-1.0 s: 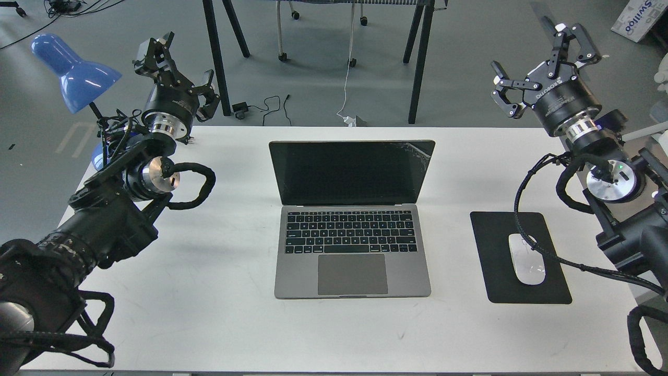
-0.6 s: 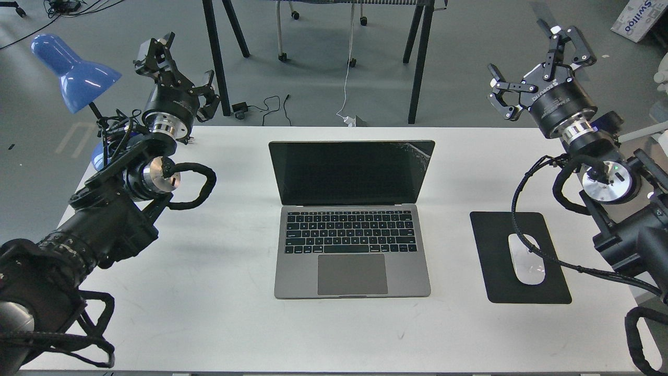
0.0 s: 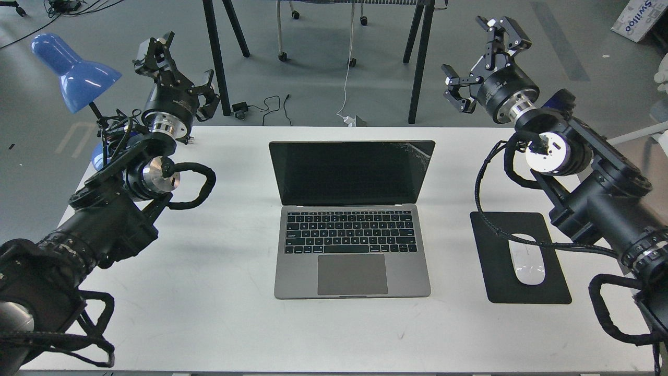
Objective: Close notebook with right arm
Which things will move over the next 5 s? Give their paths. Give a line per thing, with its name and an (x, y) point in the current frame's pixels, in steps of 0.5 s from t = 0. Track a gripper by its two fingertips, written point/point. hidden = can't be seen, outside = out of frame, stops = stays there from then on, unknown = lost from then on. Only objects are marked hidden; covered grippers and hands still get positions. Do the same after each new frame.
grey laptop: (352, 219) (352, 219) (352, 219) (352, 221) (352, 226) (352, 239) (353, 250) stops
robot's right gripper: (474, 17)/(443, 61) (419, 18)/(404, 65) (402, 41)/(397, 86) (390, 60)/(391, 102) (365, 78)/(370, 119) (352, 117)/(364, 155) (349, 168)/(369, 199) (355, 212)/(381, 235) (361, 237)/(388, 258) (359, 227)/(386, 248) (434, 23)/(428, 71)

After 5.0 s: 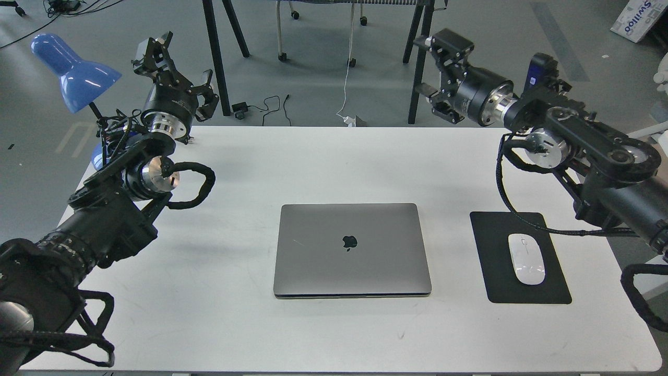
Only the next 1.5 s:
robot's right gripper: (421, 37)/(420, 82) outside/(477, 44) (539, 18)/(487, 58) unknown

